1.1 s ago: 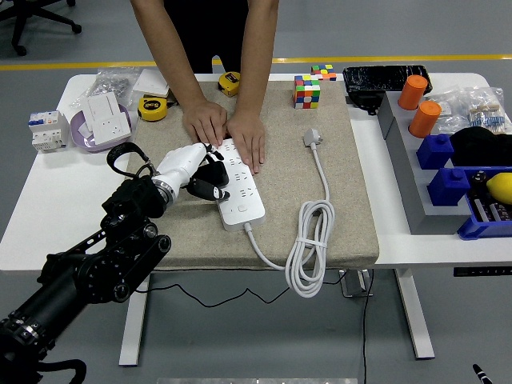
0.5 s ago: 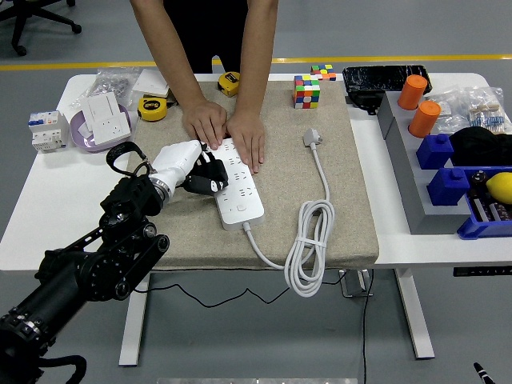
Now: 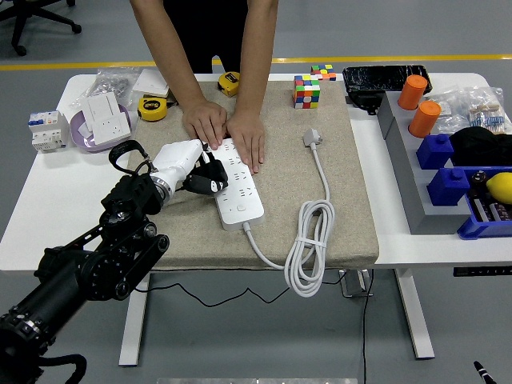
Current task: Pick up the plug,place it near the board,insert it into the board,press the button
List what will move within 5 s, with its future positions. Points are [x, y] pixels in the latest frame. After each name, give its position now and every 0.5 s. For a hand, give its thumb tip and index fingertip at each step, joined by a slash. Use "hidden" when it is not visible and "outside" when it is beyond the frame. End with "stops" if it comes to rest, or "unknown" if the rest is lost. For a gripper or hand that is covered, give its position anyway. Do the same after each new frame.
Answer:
black power adapter plug: [209, 174] [210, 175] [210, 175] [210, 174] [202, 168] [164, 164] [161, 180] [161, 191] stops
left robot hand: [225, 185]/[214, 162] [227, 186]/[215, 162] [227, 186]/[215, 162] [226, 185]/[214, 162] [220, 175]/[208, 153] [182, 163]/[167, 146] [180, 176]/[166, 160] [182, 186]/[169, 172] [184, 145]/[161, 128] [72, 114]/[75, 105] [0, 128]/[14, 117]
right robot hand: [479, 382]/[475, 362] [480, 382]/[476, 362] [480, 382]/[476, 364] [481, 382]/[477, 363] [481, 382]/[477, 363] [481, 382]/[477, 364] [481, 382]/[477, 365] [482, 382]/[478, 365] [481, 382]/[477, 363] [473, 382]/[469, 357] [464, 382]/[461, 357]
human hand on the left: [225, 134]/[220, 144] [225, 134]/[220, 144] [225, 134]/[220, 144] [225, 134]/[220, 144] [225, 134]/[220, 144] [224, 134]/[220, 144] [223, 130]/[219, 143] [182, 42]/[183, 54] outside outside outside
human hand on the right: [225, 135]/[245, 162] [225, 135]/[246, 163] [225, 135]/[246, 163] [225, 135]/[246, 163] [225, 135]/[246, 163] [224, 135]/[246, 163] [257, 32]/[261, 41] outside outside outside outside

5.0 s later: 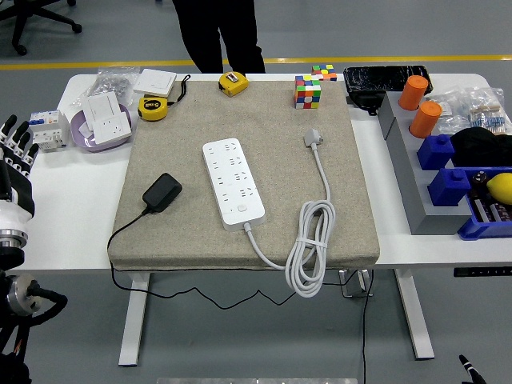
left robot hand: [0, 128]/[14, 117] [15, 125]/[32, 123] [16, 108]/[30, 105] [39, 107]/[46, 101] [94, 124]/[89, 115] [118, 147]/[99, 132] [105, 140]/[75, 122] [90, 132]/[68, 119] [89, 129]/[69, 117] [90, 130]/[70, 119] [92, 134]/[69, 122]
right robot hand: [464, 382]/[461, 357] [482, 382]/[476, 344] [485, 382]/[474, 334] [507, 367]/[484, 325] [493, 380]/[483, 350] [485, 382]/[480, 370] outside outside outside outside outside

